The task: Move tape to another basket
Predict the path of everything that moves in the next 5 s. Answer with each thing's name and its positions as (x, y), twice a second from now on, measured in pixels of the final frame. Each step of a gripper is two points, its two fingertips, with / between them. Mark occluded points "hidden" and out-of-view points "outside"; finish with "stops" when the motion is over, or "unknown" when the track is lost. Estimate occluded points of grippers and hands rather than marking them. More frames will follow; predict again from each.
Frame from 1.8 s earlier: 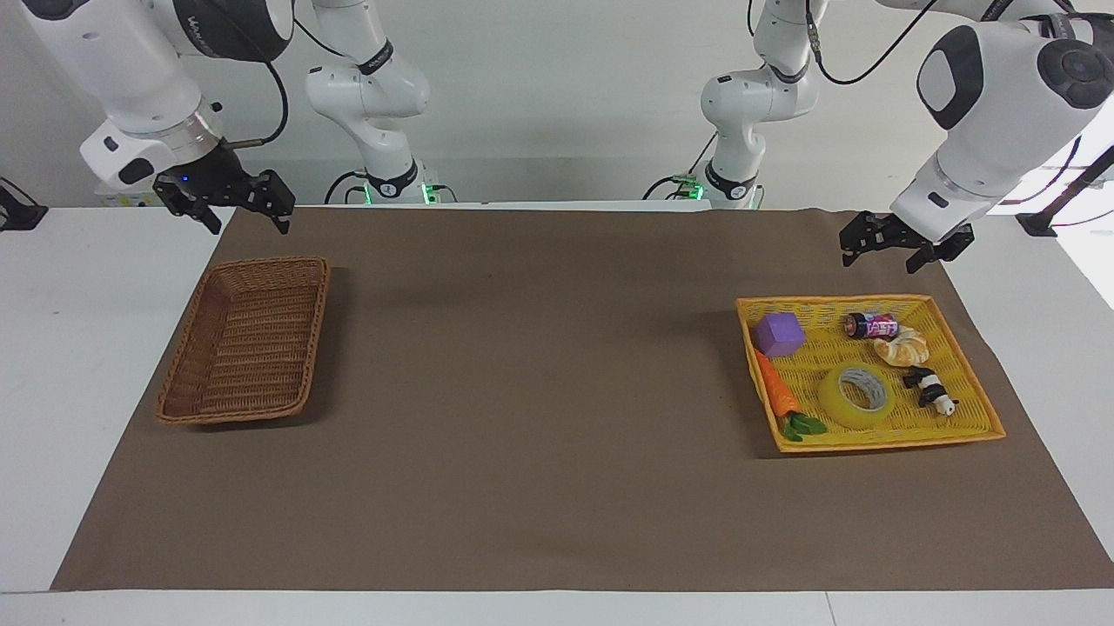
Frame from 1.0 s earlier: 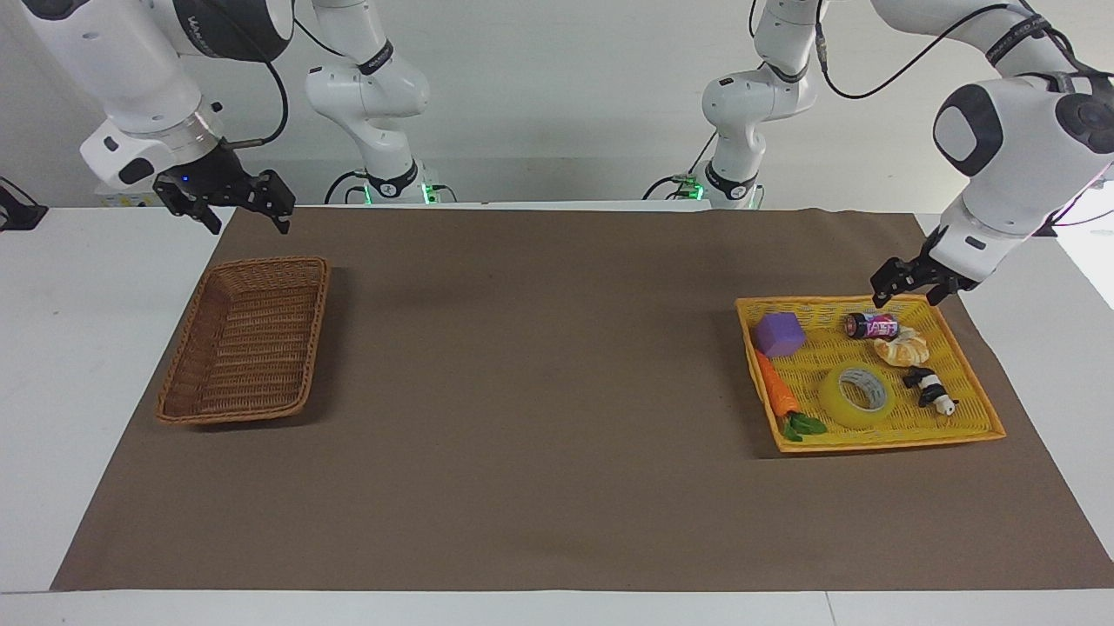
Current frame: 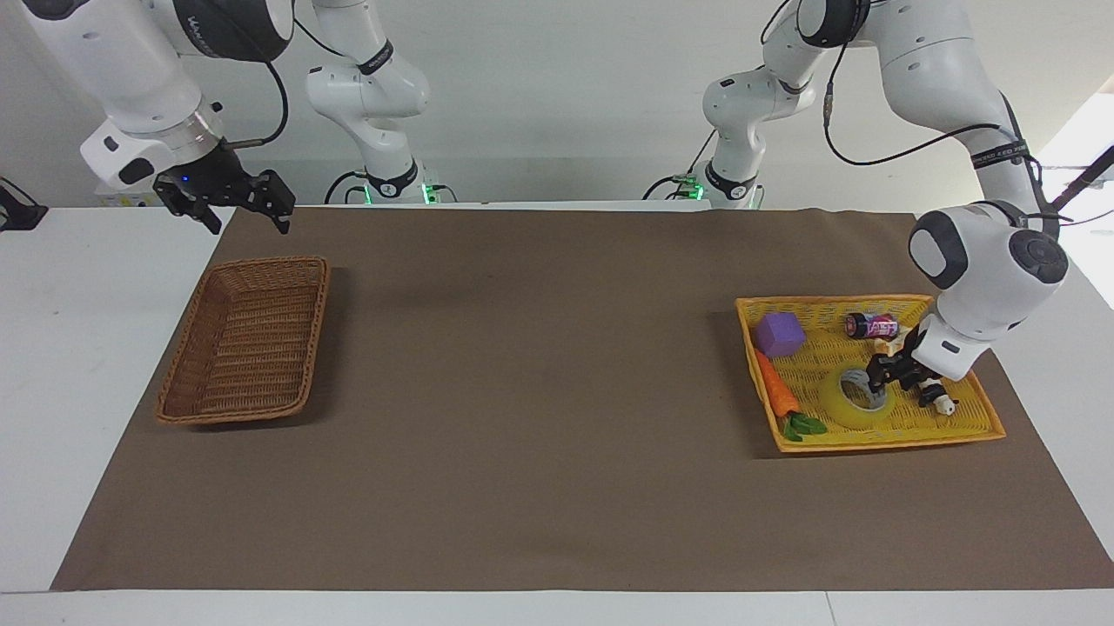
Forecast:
yellow tape roll: (856, 395) (856, 396) (857, 399) (851, 397) (711, 337) (544, 264) (584, 290) (598, 298) stops
robot's left gripper: (877, 389)/(906, 386) (869, 400)/(897, 397) (869, 407)/(886, 405) (883, 403)/(894, 402) (707, 342)/(719, 343) (554, 272)/(567, 274) (606, 304)/(618, 305) (616, 309)/(628, 310) stops
robot's right gripper: (220, 229)/(284, 229) (220, 229)/(284, 229) (220, 229)/(284, 229) (220, 229)/(284, 229) (220, 229)/(284, 229) (220, 229)/(284, 229) (269, 254)/(318, 240) (367, 310)/(394, 290) (465, 331)/(493, 318) (535, 322)/(566, 308) (553, 314)/(581, 301)

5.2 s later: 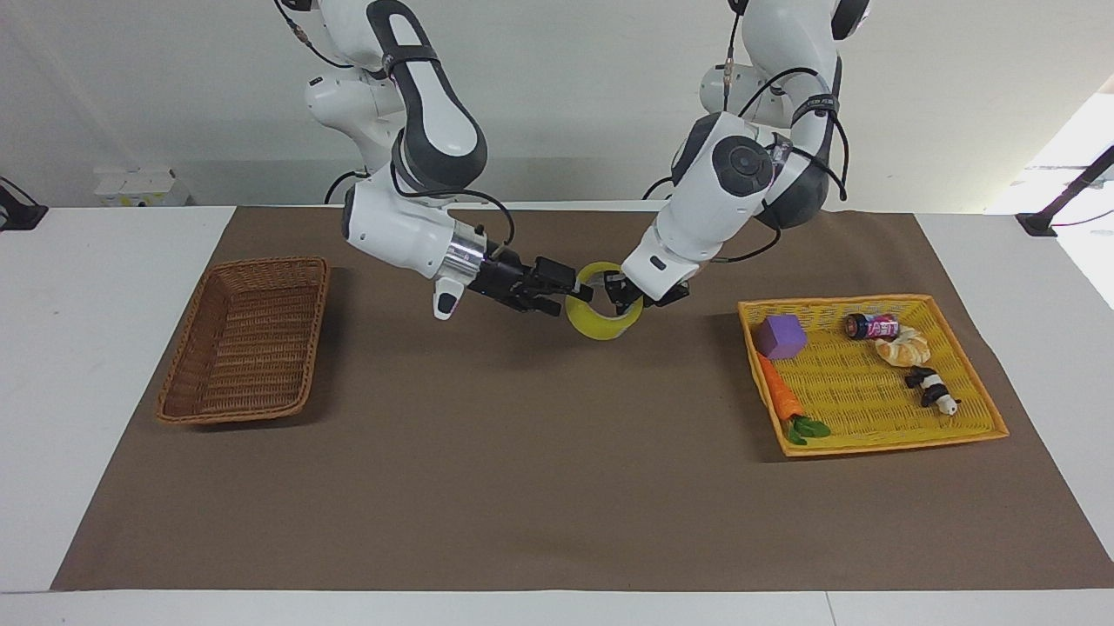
yellow tape roll: (602, 301) (604, 301) (604, 301) (597, 319) (531, 339) (343, 341) (249, 304) (266, 312) (267, 320) (258, 330) (258, 330)
robot's left gripper: (620, 311)/(632, 312) (620, 311)/(632, 312) (619, 311)/(633, 312) (627, 286)/(674, 289) (801, 306)/(851, 300) (911, 309)/(951, 297) (902, 312)/(945, 300) (889, 309)/(935, 299) (873, 267)/(929, 259) stops
robot's right gripper: (560, 311)/(590, 297) (566, 310)/(592, 298) (573, 308)/(591, 300) (573, 308)/(591, 301) (515, 321)/(532, 314) (326, 327)/(339, 316) (223, 289)/(238, 275) (245, 301)/(258, 287) (247, 314)/(263, 298) (182, 309)/(223, 285) (143, 268)/(203, 257)

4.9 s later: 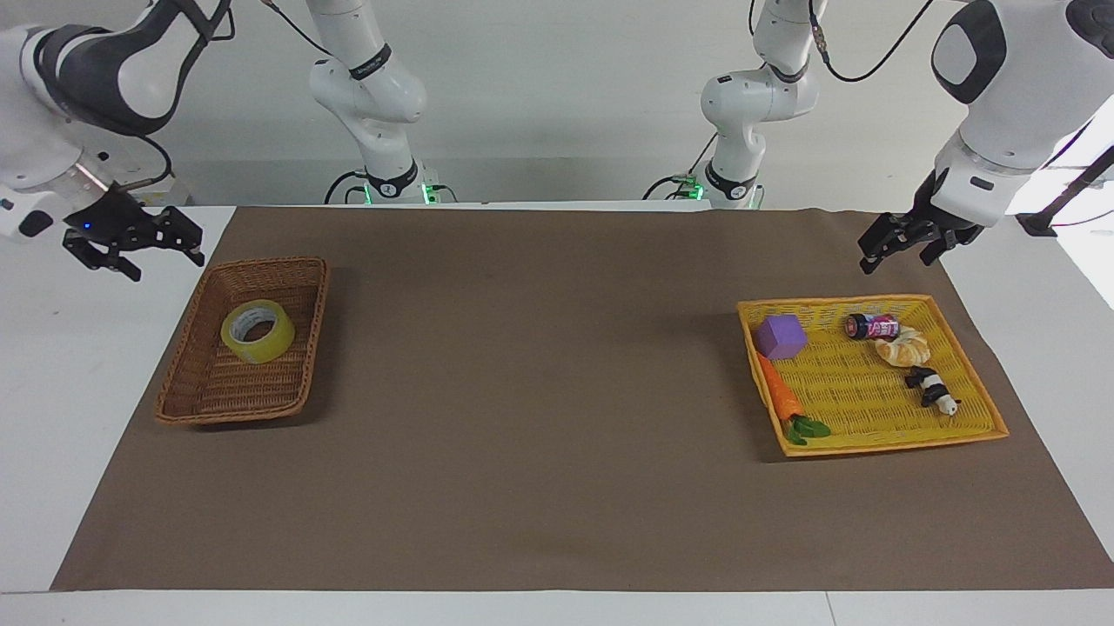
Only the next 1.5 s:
robot's right gripper: (141, 275)/(200, 262) (169, 223)/(232, 217) (203, 207)/(269, 202) (194, 201)/(258, 199)

